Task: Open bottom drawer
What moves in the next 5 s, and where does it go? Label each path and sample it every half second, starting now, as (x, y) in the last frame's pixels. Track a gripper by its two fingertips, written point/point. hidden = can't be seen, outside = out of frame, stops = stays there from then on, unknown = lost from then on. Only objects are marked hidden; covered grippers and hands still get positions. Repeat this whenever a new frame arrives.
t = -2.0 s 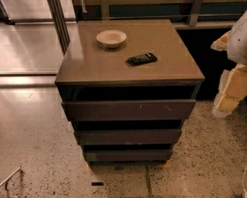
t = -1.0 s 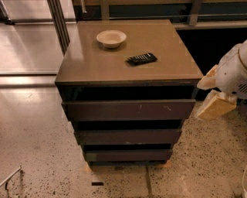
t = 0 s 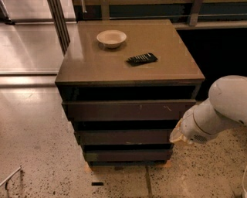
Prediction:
robot gripper: (171, 139)/(171, 142) (171, 141)/(171, 144) (169, 146)/(169, 149) (165, 154)/(166, 157) (161, 161)/(162, 164) (162, 162)/(162, 165) (162, 164)/(162, 167) (159, 167)/(160, 170) (156, 166)/(157, 171) (156, 166)/(157, 171) (156, 161)/(156, 173)

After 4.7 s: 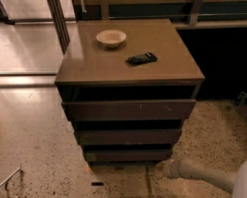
dark brown drawer: (128, 154) (128, 154) (128, 154) (128, 154) (128, 154) (128, 154) (128, 154) (128, 154) (128, 155) (128, 157) (128, 159)
robot gripper: (156, 166)/(157, 171) (157, 159)/(156, 174) (158, 151)/(154, 176) (157, 146)/(153, 178) (155, 146)/(151, 176) (152, 145)/(150, 174) (152, 146)/(149, 174) (152, 147)/(150, 175) (151, 148)/(150, 178) (152, 151)/(151, 180) (153, 154)/(153, 184)

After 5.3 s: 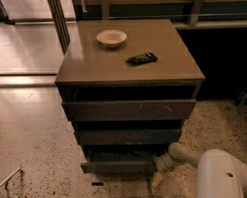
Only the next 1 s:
robot gripper: (154, 157)/(154, 186) (155, 159)/(155, 189) (156, 165)/(158, 194)

